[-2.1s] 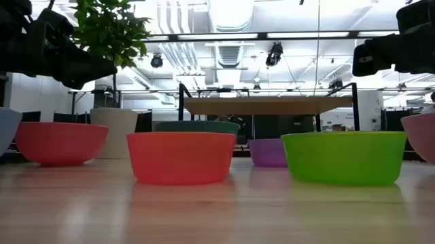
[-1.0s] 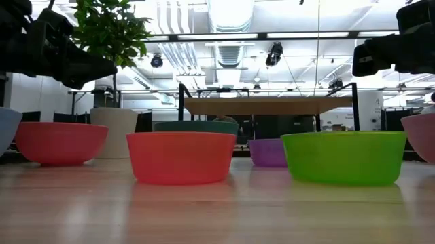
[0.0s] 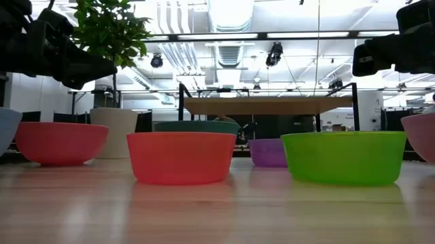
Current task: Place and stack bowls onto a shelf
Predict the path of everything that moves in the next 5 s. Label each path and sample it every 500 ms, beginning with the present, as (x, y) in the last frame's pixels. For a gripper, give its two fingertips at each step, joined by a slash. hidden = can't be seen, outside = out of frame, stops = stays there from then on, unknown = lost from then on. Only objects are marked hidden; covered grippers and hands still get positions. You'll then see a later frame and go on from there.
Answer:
robot's left gripper: (116, 70)/(113, 66) (116, 70)/(113, 66) (116, 70)/(113, 66) (116, 65)/(114, 54) (116, 51)/(114, 41) (116, 43)/(113, 32) stops
robot's right gripper: (371, 54)/(367, 56) (371, 54)/(367, 56) (371, 54)/(367, 56) (371, 54)/(367, 55) (347, 58)/(345, 61) (328, 30)/(326, 33) (286, 36)/(286, 39) (239, 52)/(239, 54) (217, 87)/(218, 87) (209, 104)/(209, 104) (203, 97)/(203, 98)

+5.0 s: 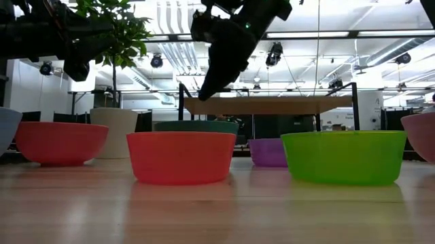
dark green bowl: (196, 144) (196, 144) (196, 144) (195, 129) (214, 75) (277, 65) (285, 76) (291, 85) stops
robot's left gripper: (116, 40)/(113, 30) (117, 42)/(114, 31) (117, 40)/(114, 30) (117, 40)/(114, 30) (117, 40)/(114, 30) (117, 40)/(114, 30) (117, 40)/(114, 30) (117, 40)/(114, 30) (117, 40)/(114, 30) (117, 40)/(114, 29) (118, 63)/(116, 51)
robot's right gripper: (203, 97)/(203, 98) (200, 105)/(199, 109) (193, 134)/(193, 134) (191, 124)/(191, 124) (206, 41)/(206, 41) (274, 62)/(274, 62) (279, 81)/(279, 81) (279, 81)/(279, 81) (277, 81)/(280, 81) (264, 53)/(269, 55) (249, 8)/(252, 15)

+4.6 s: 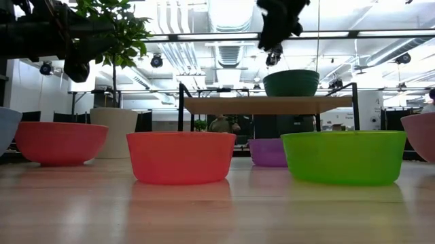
translucent orange-red bowl: (181, 158) (181, 158) (181, 158) (181, 158) (181, 158) (181, 158) (181, 158) (181, 158) (181, 158) (195, 127) (230, 49)
robot's left gripper: (117, 40)/(114, 29) (118, 70)/(115, 57) (139, 3)/outside outside (184, 25)/(183, 10) (181, 77)/(179, 70) (181, 116)/(179, 115) (181, 128)/(180, 129) (180, 146)/(180, 147) (184, 131)/(184, 131) (217, 52)/(217, 52)
robot's right gripper: (260, 46)/(264, 48) outside/(252, 0) outside outside outside outside outside outside stops

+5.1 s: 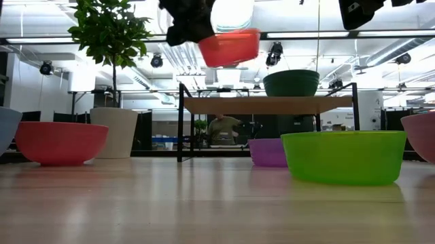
translucent orange-red bowl: (230, 48) (229, 72) (227, 79) (226, 86) (224, 91) stops
robot's left gripper: (216, 50)/(216, 50) (218, 67)/(218, 67) (221, 84)/(221, 84) (214, 88)/(214, 88) (213, 90)/(215, 89) (215, 48)/(217, 45) outside (154, 3)/outside (142, 12)/(142, 9) stops
robot's right gripper: outside outside outside outside outside (330, 2)/(327, 7) (299, 27)/(299, 31) (272, 48)/(273, 50) (253, 64)/(256, 67) (277, 100)/(274, 105) (316, 139)/(305, 138)

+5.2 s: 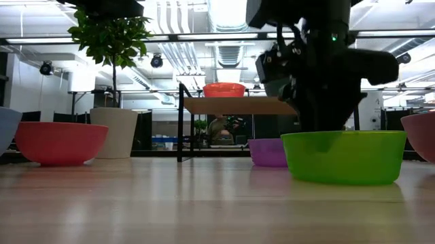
translucent lime green bowl: (344, 158) (357, 158) (262, 85) (210, 47) (223, 62) (227, 77) (227, 86) stops
robot's right gripper: (323, 152)/(312, 150) (321, 146)/(321, 146) (229, 70)/(229, 70) (223, 48)/(223, 48) (244, 68)/(244, 68) (241, 77)/(241, 77) (235, 73)/(239, 77) (232, 73)/(232, 73) (233, 81)/(233, 81) (231, 74)/(231, 74) (230, 67)/(230, 67)

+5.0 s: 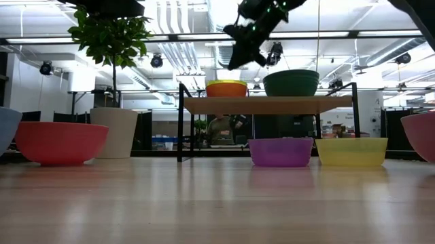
large red bowl: (62, 144) (62, 144) (62, 144) (62, 144) (62, 144) (64, 144) (64, 144) (78, 133) (148, 77) (225, 28) (261, 21)
robot's left gripper: (144, 12)/(144, 10) (144, 11)/(144, 9) (150, 15)/(150, 12) (133, 85)/(136, 81) (75, 113)/(82, 114) (73, 118)/(84, 122) (78, 130)/(87, 133) (85, 140)/(85, 140) (137, 78)/(137, 78) (225, 13)/(225, 13) (258, 15)/(258, 15)
robot's right gripper: (230, 67)/(230, 67) (230, 29)/(230, 29) (267, 17)/(267, 17) (296, 14)/(296, 14) (303, 19)/(303, 19) (308, 30)/(308, 30) (308, 30)/(308, 30) (331, 18)/(331, 18) outside outside outside

